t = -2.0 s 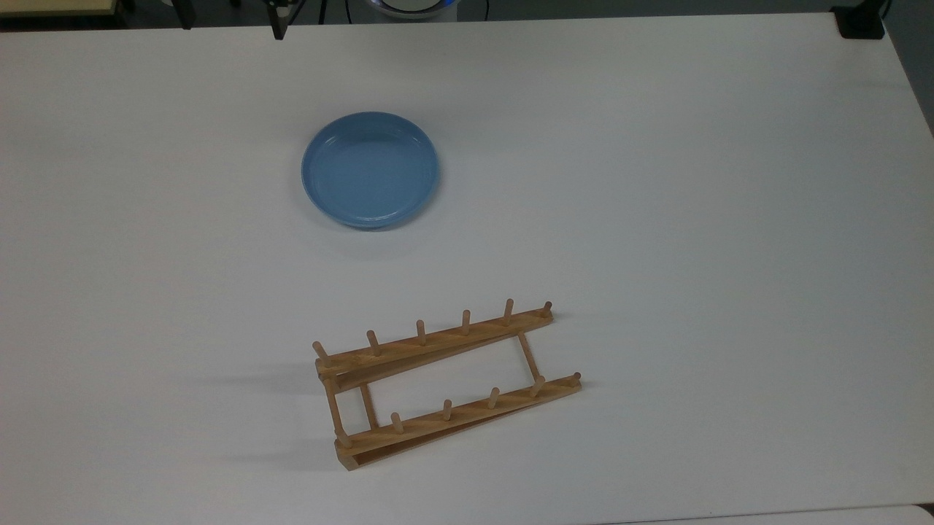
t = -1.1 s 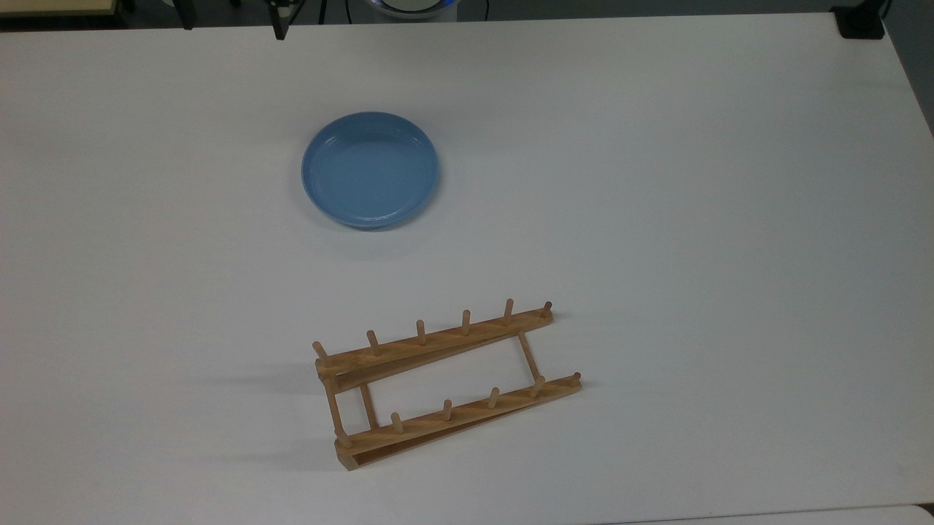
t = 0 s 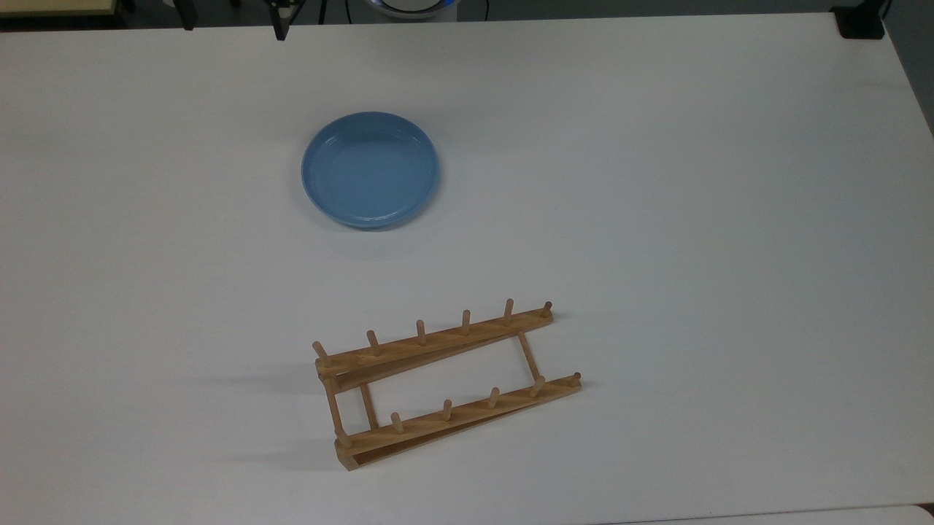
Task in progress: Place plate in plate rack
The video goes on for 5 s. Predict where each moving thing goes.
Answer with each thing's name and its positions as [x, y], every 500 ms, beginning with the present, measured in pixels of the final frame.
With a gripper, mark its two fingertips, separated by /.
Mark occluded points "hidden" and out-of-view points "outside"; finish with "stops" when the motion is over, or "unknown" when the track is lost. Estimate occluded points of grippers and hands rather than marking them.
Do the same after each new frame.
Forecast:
gripper: [195, 27]/[279, 36] [196, 27]/[280, 36] [196, 27]/[280, 37] [194, 27]/[278, 37] [170, 27]/[258, 30] [177, 70]/[258, 64] [211, 90]/[282, 77] [231, 108]/[290, 89] [253, 140]/[306, 127] [267, 162]/[318, 153] [303, 170]/[313, 169]

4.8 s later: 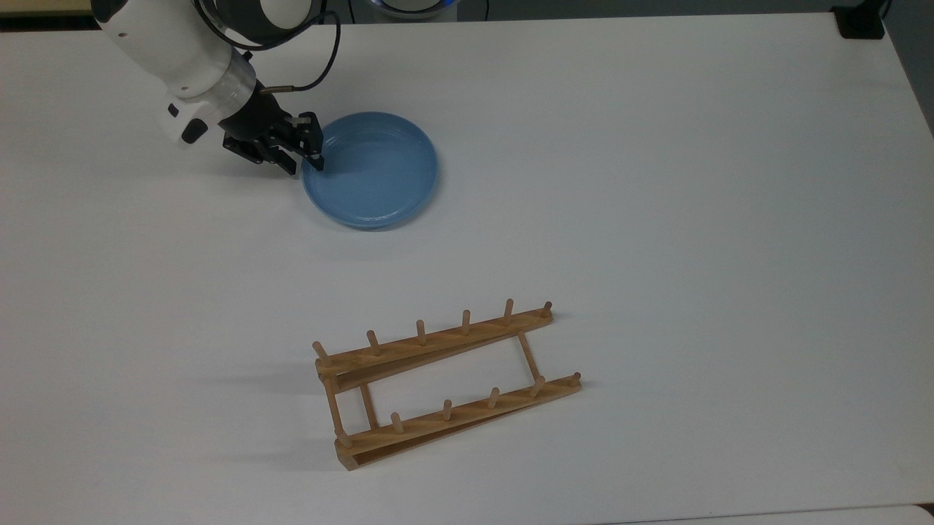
blue plate: [371, 171] [375, 171] [375, 171] [375, 171] [383, 171] [380, 181] [366, 177] [336, 147] [339, 192] [349, 250] [367, 314]
gripper: [295, 171]/[322, 166] [307, 170]/[308, 170] [299, 171]/[319, 168] [300, 172]/[328, 167] [319, 176]/[329, 174] [316, 184]/[319, 183] [289, 179]/[292, 179] [231, 138]/[235, 137] [240, 141]/[245, 141] [236, 221]/[241, 221] [274, 274]/[279, 275]

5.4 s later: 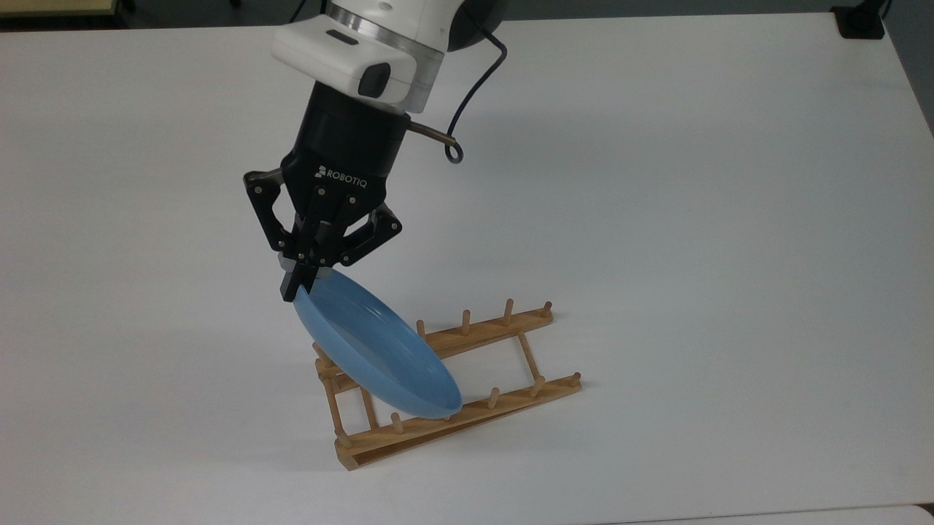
blue plate: [378, 344] [377, 361] [370, 372] [393, 372] [403, 364] [391, 364] [402, 361] [417, 362] [420, 364] [424, 369] [428, 376]
gripper: [288, 297]/[292, 298] [294, 302]/[299, 303] [284, 309]/[288, 311] [317, 312]/[321, 314] [330, 310]/[334, 311] [320, 308]/[324, 310] [289, 294]/[330, 312] [276, 273]/[359, 313] [285, 274]/[367, 313] [292, 267]/[365, 317] [307, 262]/[372, 312]

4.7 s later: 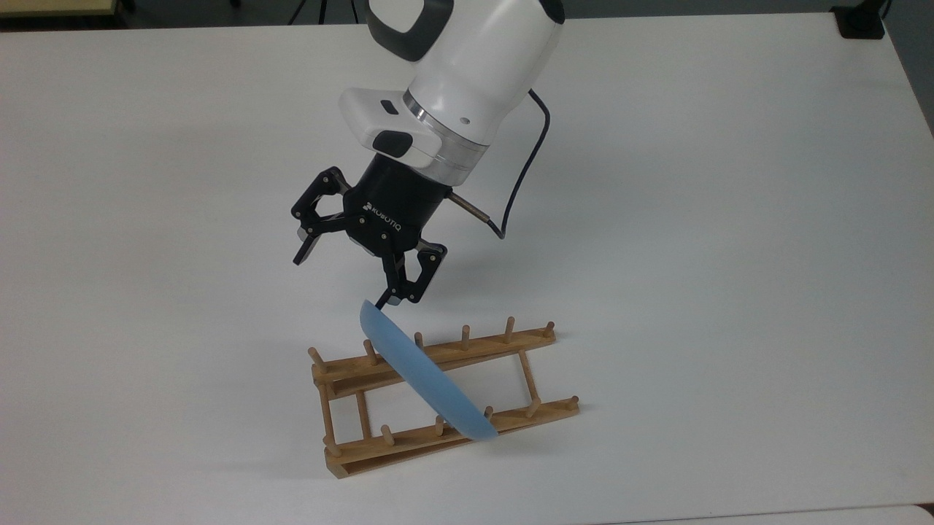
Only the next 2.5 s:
blue plate: [426, 372] [429, 379] [439, 390] stops
gripper: [302, 264]/[370, 314] [312, 261]/[376, 311] [324, 228]/[389, 278] [291, 196]/[358, 243] [262, 162]/[339, 190] [244, 50]/[331, 63]

